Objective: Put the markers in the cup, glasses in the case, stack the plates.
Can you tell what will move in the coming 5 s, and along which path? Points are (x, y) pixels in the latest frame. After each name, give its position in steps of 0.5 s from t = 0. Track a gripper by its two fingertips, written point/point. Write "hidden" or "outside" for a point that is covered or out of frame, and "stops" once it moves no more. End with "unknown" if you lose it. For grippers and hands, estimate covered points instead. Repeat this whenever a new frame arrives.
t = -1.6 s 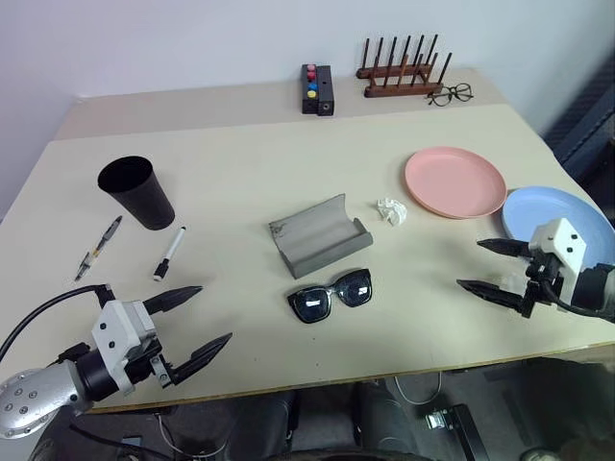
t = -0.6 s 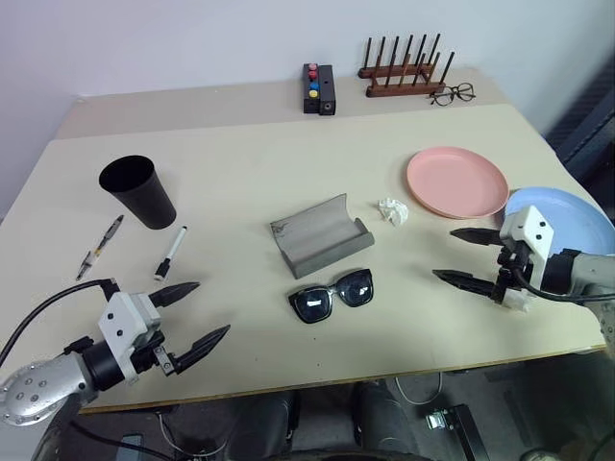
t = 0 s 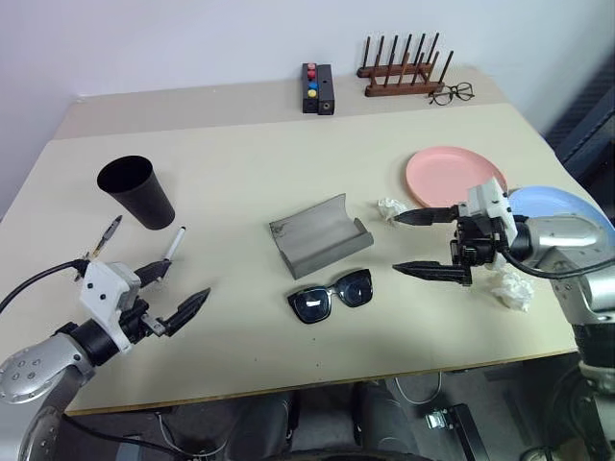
white marker with black cap: (170, 255) (168, 255) (166, 256) (164, 257) (161, 257) (165, 257) (172, 234) (122, 140) (84, 131) (46, 121) (37, 123)
clear pen with gray grip: (99, 248) (96, 249) (94, 250) (92, 251) (89, 253) (88, 253) (89, 253) hidden hidden (89, 253) (89, 253)
left gripper: (172, 261)/(210, 288) (153, 258)/(197, 276) (139, 255)/(185, 266) (141, 257)/(182, 263) (143, 258)/(180, 260) (161, 257)/(174, 257) (170, 237)/(177, 236) (117, 138)/(127, 136) (78, 127)/(89, 125) (38, 117)/(51, 114) (29, 117)/(42, 114)
right gripper: (393, 218)/(392, 266) (373, 217)/(376, 266) (357, 215)/(363, 264) (358, 207)/(362, 255) (359, 199)/(360, 246) (361, 197)/(361, 245) (358, 189)/(356, 235) (355, 162)/(349, 207) (349, 161)/(344, 206) (343, 160)/(339, 205) (341, 159)/(337, 204)

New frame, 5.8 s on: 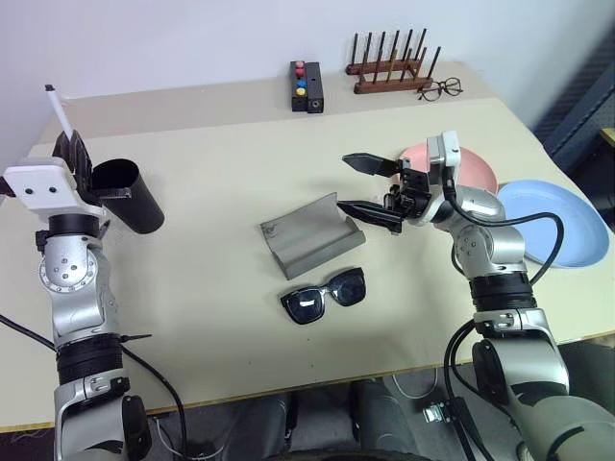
white marker with black cap: (72, 140) (74, 146) (78, 147) hidden (111, 209) stops
clear pen with gray grip: (88, 253) (88, 253) (88, 253) hidden (77, 259) (79, 258) (77, 259) (79, 258) (78, 271) hidden hidden
left gripper: (64, 132)/(76, 131) (66, 138)/(77, 136) (71, 138)/(81, 137) (52, 138)/(106, 138) (9, 134)/(33, 128) (0, 212)/(25, 215) (42, 255)/(84, 262) (60, 254)/(99, 259) (70, 267)/(90, 270) (19, 258)/(23, 258) outside
right gripper: (341, 158)/(336, 203) (340, 155)/(333, 201) (339, 155)/(332, 201) (339, 155)/(332, 201) (338, 163)/(332, 208) (331, 204)/(337, 253) (327, 221)/(337, 270) (330, 218)/(339, 267) (333, 214)/(341, 263) (332, 212)/(338, 261) (336, 175)/(335, 223)

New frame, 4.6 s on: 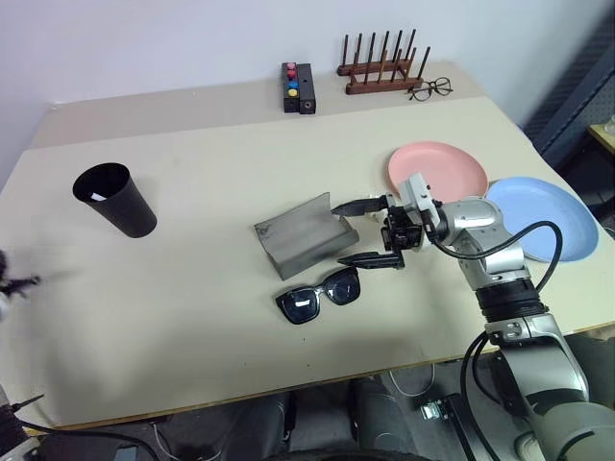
clear pen with gray grip: hidden hidden (18, 108) (57, 117) (73, 133) (74, 148) (96, 179) (95, 179) (94, 179) (91, 181) (89, 181)
left gripper: (0, 253)/(2, 253) outside (4, 94)/(14, 93) (52, 118)/(63, 116) (69, 134)/(81, 132) (63, 143)/(79, 141) (37, 138)/(97, 138) (15, 116)/(77, 124) (7, 88)/(57, 123) (38, 101)/(74, 155) (57, 130)/(78, 180)
right gripper: (331, 211)/(337, 260) (337, 166)/(334, 213) (341, 150)/(333, 197) stops

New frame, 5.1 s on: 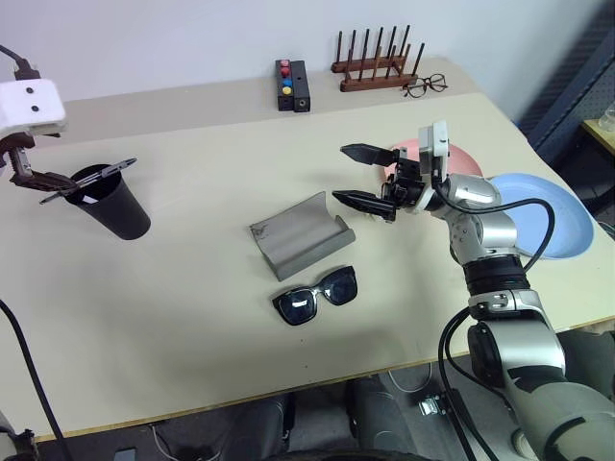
white marker with black cap: (107, 211) (101, 214) (101, 214) (101, 214) (102, 214) (103, 213) (98, 216) (91, 220) (101, 214) stops
clear pen with gray grip: (88, 181) (81, 184) (83, 183) (83, 183) (83, 177) (84, 171) (77, 148) (72, 133) (44, 137) (40, 134) (40, 147)
gray glasses case: (302, 236) (299, 236) (299, 236) (299, 236) (299, 236) (299, 236) (295, 237) (289, 237) (297, 236) stops
left gripper: (61, 135)/(79, 185) (90, 159)/(98, 179) (87, 162)/(96, 182) (86, 174)/(92, 193) (86, 171)/(91, 185) (86, 168)/(91, 177) (84, 149)/(86, 158) (85, 135)/(83, 143) (51, 136)/(61, 137) (44, 133)/(54, 133) (40, 143)/(51, 142)
right gripper: (340, 149)/(332, 193) (342, 148)/(333, 192) (346, 149)/(337, 193) (347, 150)/(337, 193) (348, 149)/(338, 193) (349, 148)/(339, 192) (353, 144)/(342, 188) (359, 140)/(348, 184) (357, 143)/(349, 186) (356, 133)/(351, 178) (355, 134)/(350, 179)

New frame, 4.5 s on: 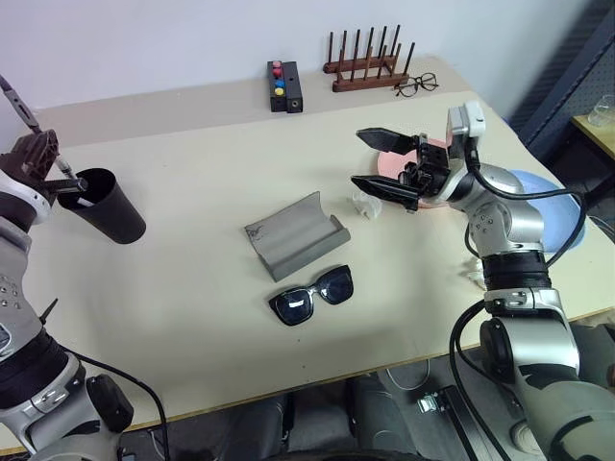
white marker with black cap: (101, 214) (101, 214) (101, 214) hidden hidden hidden hidden (117, 200) stops
clear pen with gray grip: (40, 134) (40, 147) (39, 158) hidden hidden (98, 202) (101, 201) stops
gray glasses case: (297, 236) (297, 236) (297, 236) (299, 236) (301, 236) (300, 236) (301, 236) (302, 236) (301, 232) (296, 223) (286, 217)
left gripper: (44, 133)/(54, 133) (40, 143)/(51, 142) (53, 149)/(66, 149) (133, 138)/(153, 150) (212, 127)/(241, 150) (270, 166)/(286, 199) (277, 219)/(278, 256) (282, 247)/(284, 284) (288, 245)/(292, 274) (275, 241)/(279, 253) (264, 236)/(268, 245)
right gripper: (356, 133)/(351, 178) (355, 134)/(350, 179) (357, 136)/(351, 181) (369, 142)/(357, 185) (381, 147)/(364, 189) (408, 167)/(386, 207) (424, 190)/(400, 228) (425, 195)/(401, 232) (423, 197)/(399, 234) (425, 199)/(400, 235) (420, 195)/(394, 232)

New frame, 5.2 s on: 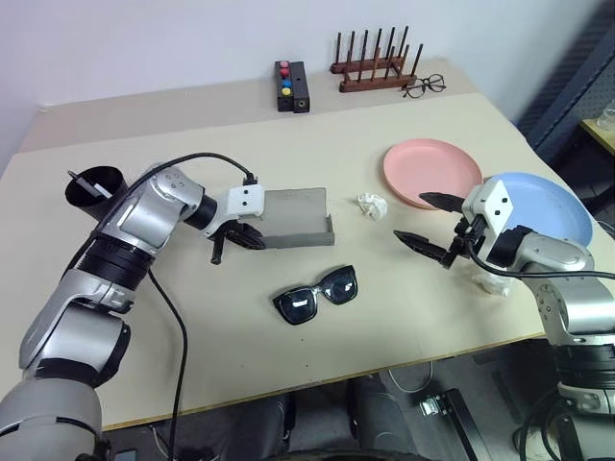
white marker with black cap: (117, 200) (117, 200) (117, 200) (117, 200) hidden hidden hidden (126, 199) stops
clear pen with gray grip: (104, 199) (104, 199) (104, 199) (104, 199) (102, 200) (105, 199) (108, 198) (111, 197) (114, 196) stops
black sunglasses: (316, 295) (316, 295) (316, 295) (316, 295) (316, 295) (318, 295) (319, 295) (321, 295) (322, 295) (325, 297) (333, 302)
left gripper: (262, 238)/(266, 248) (264, 242)/(268, 251) (263, 243)/(266, 253) (263, 239)/(264, 264) (268, 237)/(264, 268) (282, 250)/(277, 278) (299, 266)/(293, 291) (313, 279)/(307, 301) (318, 279)/(313, 304) (324, 285)/(320, 306) (335, 294)/(332, 300)
right gripper: (419, 195)/(393, 231) (417, 194)/(392, 229) (416, 193)/(392, 229) (416, 190)/(392, 227) (414, 186)/(390, 224) (426, 209)/(407, 250) (442, 239)/(429, 284) (456, 268)/(450, 316) (457, 269)/(451, 318) (456, 267)/(449, 315) (455, 265)/(447, 313)

